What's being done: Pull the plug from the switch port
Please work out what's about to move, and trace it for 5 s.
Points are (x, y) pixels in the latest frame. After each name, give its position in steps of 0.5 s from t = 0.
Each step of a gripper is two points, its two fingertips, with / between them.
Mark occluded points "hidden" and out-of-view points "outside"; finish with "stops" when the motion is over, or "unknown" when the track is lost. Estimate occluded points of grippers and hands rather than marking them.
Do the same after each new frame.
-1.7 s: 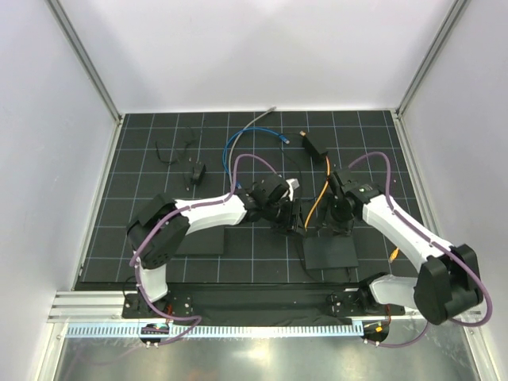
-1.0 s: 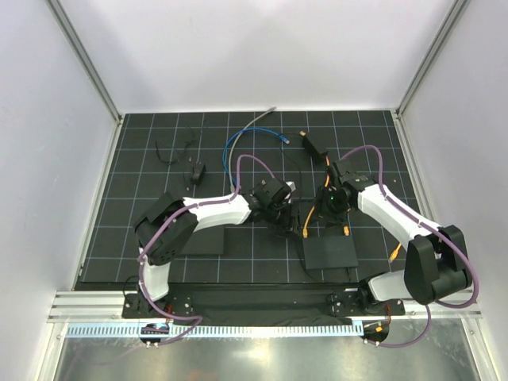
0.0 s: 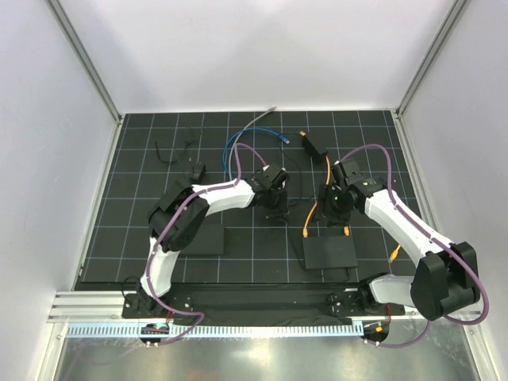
black network switch: (330, 252) (322, 242) (318, 238) stops
orange ethernet cable: (327, 178) (334, 168) stops
black ethernet cable: (301, 263) (288, 244) (276, 239) (274, 240) (272, 232) (270, 225) stops
left gripper: (279, 220)/(286, 220) (260, 206)/(265, 204) (250, 203)/(257, 201) (264, 223)/(278, 223) (294, 256)/(306, 254) (313, 273)/(323, 269) (319, 270)/(329, 267) (320, 268)/(331, 265) (319, 268)/(328, 264) stops
right gripper: (314, 220)/(337, 226) (312, 224)/(334, 231) (313, 230)/(336, 236) (317, 227)/(339, 233) (319, 225)/(340, 231) (320, 224)/(340, 230) (321, 222)/(340, 228) (322, 221)/(341, 228) (324, 220)/(342, 227) stops

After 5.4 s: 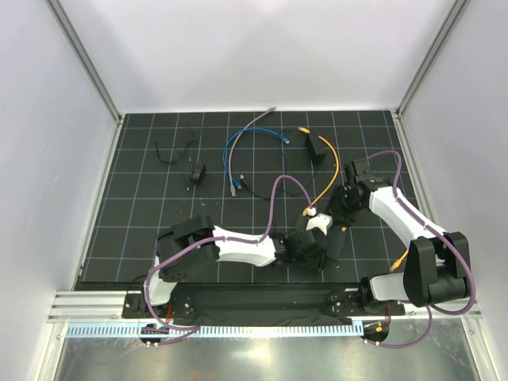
black network switch: (317, 237) (317, 237) (317, 237) (317, 237) (318, 236) (318, 232) (318, 232) (318, 232) (318, 231) (317, 228) (318, 226)
orange ethernet cable: (336, 166) (336, 166) (336, 166) (336, 166) (336, 165) (337, 162) (337, 162) (337, 162) (337, 162) (331, 158) (323, 155)
orange ethernet cable: (391, 216) (391, 216) (391, 216) (392, 216) (393, 217) (396, 217) (396, 217) (396, 217) (396, 216) (392, 213) (388, 204)
black ethernet cable: (270, 225) (274, 222) (274, 222) (274, 222) (273, 221) (270, 217) stops
left gripper: (317, 271)/(324, 268) (322, 270)/(329, 268) (322, 270)/(329, 267) (322, 269)/(329, 266) (319, 269)/(326, 266) (314, 264)/(320, 262) (313, 264)/(320, 261) (313, 263)/(319, 261) (312, 262)/(318, 260) (310, 260)/(317, 258) (312, 271)/(318, 269)
right gripper: (326, 217)/(344, 226) (327, 218)/(345, 227) (331, 222)/(348, 231) (334, 232)/(351, 240) (331, 249)/(348, 258) (323, 255)/(341, 265) (325, 253)/(341, 261) (323, 255)/(340, 264) (322, 256)/(338, 265) (324, 256)/(340, 265) (327, 250)/(340, 261)

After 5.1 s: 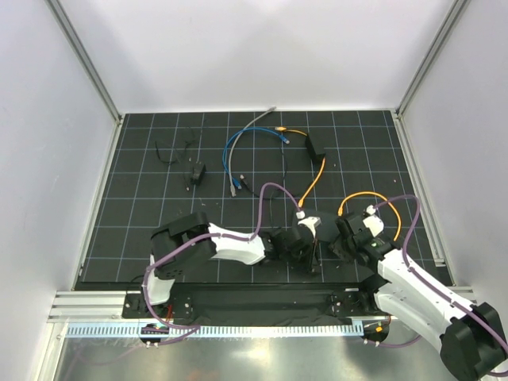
black ethernet cable: (270, 214) (266, 203) (266, 198) stops
left gripper: (312, 273)/(318, 271) (285, 242)/(292, 240) (275, 183)/(282, 181) (279, 157)/(285, 155) (274, 156)/(282, 154) (264, 155)/(279, 152) (260, 159)/(278, 156) (263, 210)/(279, 209) (268, 214)/(284, 213) (270, 215)/(285, 214) (275, 217)/(287, 216)
right gripper: (327, 248)/(341, 260) (327, 238)/(344, 248) (313, 211)/(333, 222) (314, 179)/(334, 191) (313, 179)/(333, 191) (317, 189)/(336, 200) (318, 192)/(338, 202) (319, 197)/(338, 204) (314, 202)/(333, 209) (312, 208)/(330, 215) (304, 200)/(318, 210)

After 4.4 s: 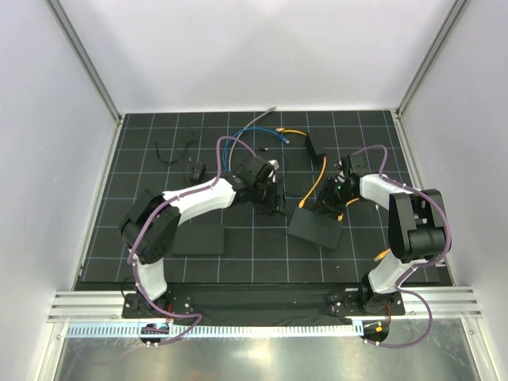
left gripper: (269, 214)/(285, 214) (274, 217)/(287, 216) (277, 219)/(290, 219) (279, 221)/(291, 221) (279, 222)/(292, 221) (281, 223)/(293, 222) (284, 224)/(295, 222) (285, 224)/(296, 222) (286, 224)/(298, 222) (286, 224)/(297, 223) (276, 223)/(287, 222)
right gripper: (313, 209)/(331, 215) (305, 201)/(320, 210) (301, 198)/(311, 209) (301, 198)/(309, 209) (299, 204)/(308, 210) (300, 205)/(308, 210) (299, 204)/(307, 210) (299, 203)/(308, 209) (302, 199)/(312, 206) (308, 200)/(320, 208) (312, 207)/(325, 217)

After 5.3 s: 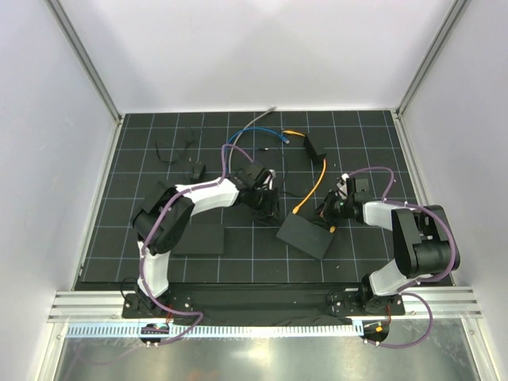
orange ethernet cable: (324, 161) (324, 161) (324, 161) (324, 161) (324, 161) (324, 161) (326, 154) (325, 144) stops
left gripper: (267, 222)/(279, 221) (274, 228)/(286, 227) (277, 230)/(289, 228) (277, 231)/(290, 229) (278, 231)/(291, 229) (278, 231)/(291, 229) (280, 232)/(292, 231) (279, 234)/(292, 233) (274, 229)/(287, 230) (269, 226)/(283, 229) (268, 227)/(281, 230)
right gripper: (314, 213)/(328, 225) (305, 209)/(318, 218) (298, 209)/(306, 216) (295, 210)/(302, 216) (294, 210)/(300, 215) (294, 209)/(299, 214) (298, 202)/(302, 207) (305, 192)/(308, 196) (310, 187)/(313, 192) (311, 190)/(315, 195) (313, 189)/(321, 196)

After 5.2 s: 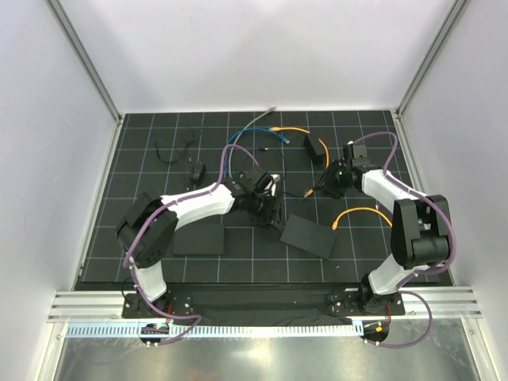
black network switch: (308, 237) (308, 237) (308, 237) (307, 237) (299, 239) (294, 240) (294, 240) (294, 240) (293, 240) (291, 241) (288, 240)
orange ethernet cable: (385, 217) (385, 217) (385, 217) (385, 217) (378, 217) (373, 217) (373, 217) (373, 217) (373, 217) (371, 217) (369, 216)
left gripper: (268, 227)/(281, 230) (277, 234)/(290, 237) (287, 242)/(301, 244) (291, 245)/(305, 247) (291, 243)/(305, 244) (291, 243)/(306, 244) (291, 242)/(306, 244) (291, 241)/(305, 243) (289, 240)/(304, 242) stops
right gripper: (315, 187)/(327, 195) (328, 206)/(339, 215) (333, 220)/(343, 228) (331, 225)/(340, 233) (323, 225)/(331, 234) (319, 224)/(327, 233) (319, 224)/(327, 233) (316, 227)/(323, 234) (315, 227)/(321, 233) (313, 227)/(318, 233) (311, 225)/(316, 231)

